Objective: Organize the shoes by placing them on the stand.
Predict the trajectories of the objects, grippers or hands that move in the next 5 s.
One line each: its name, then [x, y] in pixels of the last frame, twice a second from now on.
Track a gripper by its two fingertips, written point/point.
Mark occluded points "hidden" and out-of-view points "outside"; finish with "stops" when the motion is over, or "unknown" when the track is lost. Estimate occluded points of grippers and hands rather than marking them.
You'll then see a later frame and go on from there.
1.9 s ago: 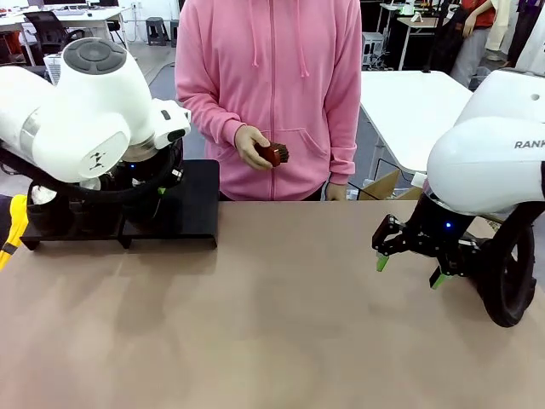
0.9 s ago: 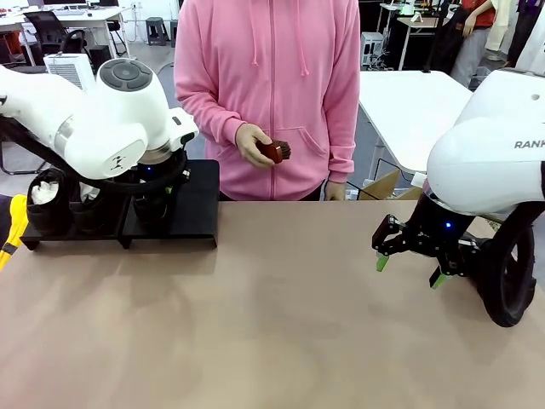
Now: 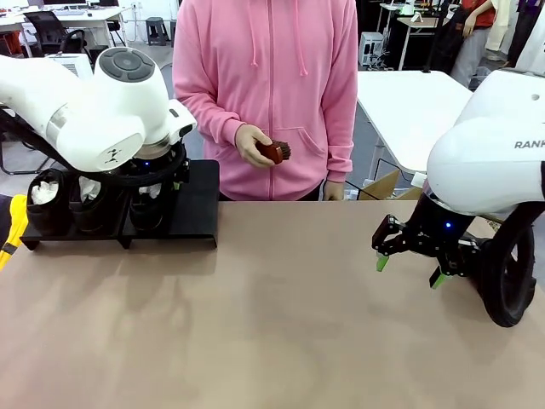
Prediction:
robot's left gripper: [176, 186]/[148, 182] [179, 191]/[145, 185] [180, 190]/[145, 184] [195, 167]/[157, 161] [210, 183]/[167, 186] [208, 214]/[165, 219] stops
robot's right gripper: [430, 285]/[381, 267] [430, 285]/[381, 267] [430, 285]/[381, 267] [430, 285]/[381, 267] [430, 285]/[381, 267] [436, 282]/[387, 266] [508, 249]/[459, 243] [514, 261]/[469, 266] [506, 266]/[464, 270] [489, 277]/[451, 280] [482, 277]/[461, 279]

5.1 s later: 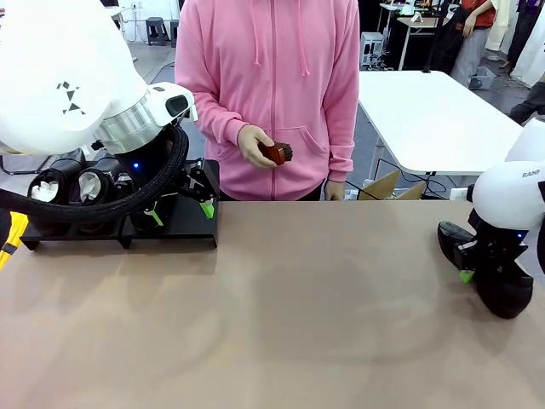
black leather shoe: [486, 269] [485, 269] [480, 268] [395, 250] [347, 267] [315, 280] [297, 292] [292, 295] stops
robot's right gripper: [481, 277]/[464, 278] [477, 277]/[475, 277] [465, 267]/[463, 266] [387, 248]/[384, 248] [325, 278]/[322, 277] [299, 286]/[296, 286] [284, 298]/[281, 298] [288, 294]/[265, 289] [297, 287]/[253, 277] stops

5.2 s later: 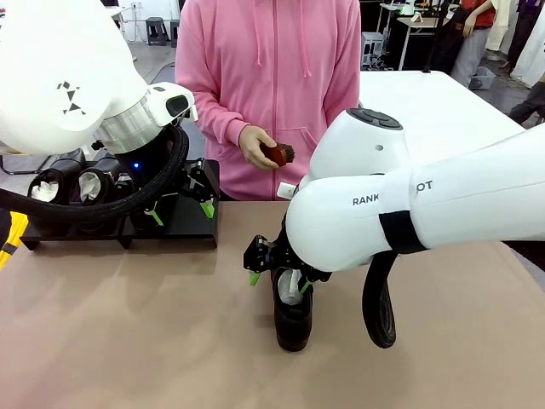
black leather shoe: [292, 295] [292, 295] [292, 295] [292, 295] [292, 295] [292, 295] [293, 295] [295, 294] [269, 245] [220, 195] [198, 185]
robot's left gripper: [210, 214]/[167, 219] [210, 214]/[167, 219] [251, 236]/[206, 244] [285, 262]/[241, 273] [287, 284]/[245, 289] [293, 304]/[254, 305] [288, 304]/[269, 304] [280, 304]/[278, 304] [270, 264]/[268, 263] [191, 191]/[189, 191] [190, 193]/[189, 194]
robot's right gripper: [298, 289]/[254, 280] [360, 250]/[314, 236] [440, 247]/[396, 222] [425, 249]/[380, 226] stops

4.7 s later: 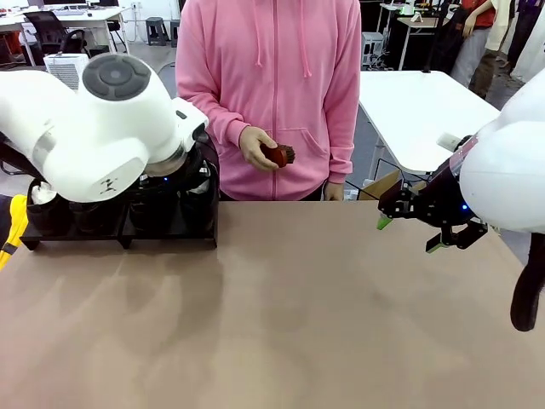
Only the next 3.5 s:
robot's left gripper: [186, 192]/[185, 193] [185, 189]/[184, 189] [182, 195]/[180, 196] [185, 192]/[173, 193] [190, 178]/[169, 180] stops

